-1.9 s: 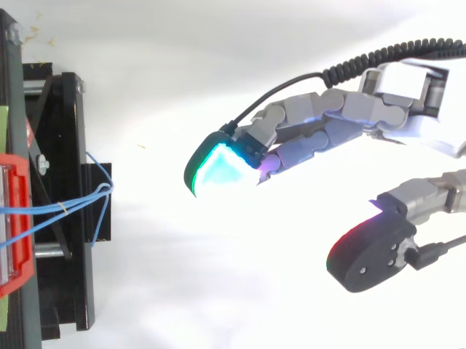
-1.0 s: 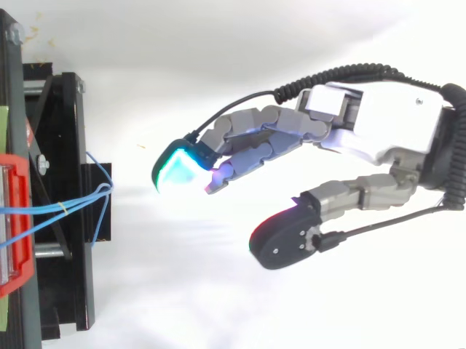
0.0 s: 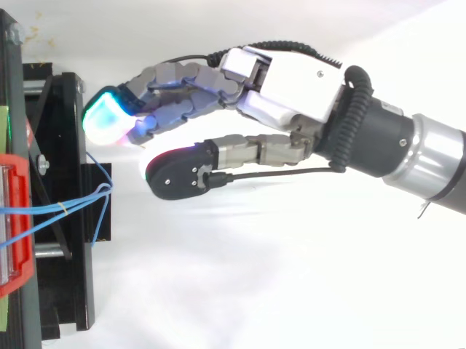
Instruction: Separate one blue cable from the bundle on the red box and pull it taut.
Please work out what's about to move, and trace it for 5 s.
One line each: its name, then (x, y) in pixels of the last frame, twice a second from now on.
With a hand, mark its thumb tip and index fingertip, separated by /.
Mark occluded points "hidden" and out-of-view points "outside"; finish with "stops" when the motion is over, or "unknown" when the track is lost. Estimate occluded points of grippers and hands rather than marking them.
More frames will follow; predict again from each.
blue cable: (62, 204) (60, 217) (62, 232) (65, 233) (70, 226) (77, 219) (84, 212) (85, 197) (87, 180) (90, 165) (91, 150)
blue cable: (67, 206) (64, 220) (66, 238) (67, 238) (71, 228) (77, 221) (83, 214) (82, 199) (84, 186) (87, 180) (96, 175)
blue cable: (66, 212) (60, 224) (63, 238) (65, 246) (69, 245) (75, 240) (80, 236) (82, 223) (83, 209) (86, 201) (91, 193)
robot hand: (144, 173)/(98, 140) (98, 270)/(48, 227) (101, 291)/(65, 262) (91, 286)/(66, 272) (85, 276)/(65, 265) (89, 275)/(68, 261) (92, 275)/(72, 256) (88, 246)/(77, 241) (89, 223)/(83, 222) (93, 207)/(88, 205) (90, 198)/(81, 190)

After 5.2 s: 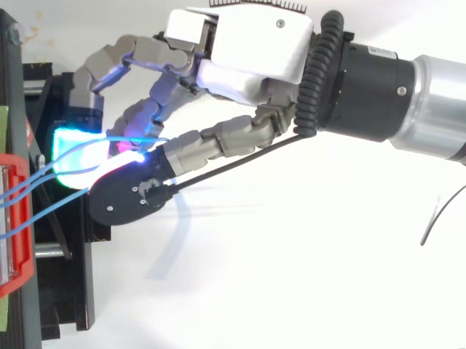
blue cable: (92, 143) (104, 142) (98, 145) (103, 135) (109, 137) (114, 127) (113, 136) (114, 143) (115, 139) (112, 143) (117, 150)
blue cable: (102, 172) (113, 174) (97, 174) (109, 182) (113, 181) (127, 179) (127, 177) (116, 178) (122, 176) (122, 177) (132, 185)
blue cable: (95, 189) (106, 189) (95, 194) (106, 185) (109, 183) (116, 178) (114, 177) (115, 177) (118, 176) (113, 180) (125, 185)
robot hand: (90, 201)/(76, 185) (88, 189)/(82, 187) (88, 188)/(86, 185) (113, 204)/(83, 180) (86, 160)/(87, 177) (91, 170)/(89, 172) (83, 148)/(91, 170) (91, 164)/(89, 169) (94, 167)/(92, 168) (92, 161)/(95, 172) (102, 174)/(108, 177)

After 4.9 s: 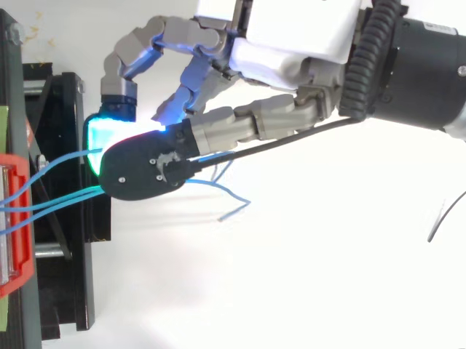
blue cable: (116, 149) (120, 153) (120, 160) (121, 159) (124, 161) (127, 168) (122, 178) (120, 180) stops
blue cable: (131, 184) (134, 188) (120, 193) (117, 197) (134, 199) (131, 201) (106, 209) (45, 210) (98, 207) (66, 207) (64, 207)
blue cable: (124, 184) (131, 188) (134, 192) (134, 197) (134, 198) (135, 201) (120, 213) (47, 230) (84, 230) (78, 223) (75, 225)
robot hand: (100, 173)/(107, 177) (110, 180)/(114, 178) (131, 182)/(133, 181) (135, 176)/(137, 182) (137, 178)/(139, 183) (146, 188)/(146, 185) (165, 191)/(158, 199) (173, 191)/(165, 196) (173, 196)/(165, 200) stops

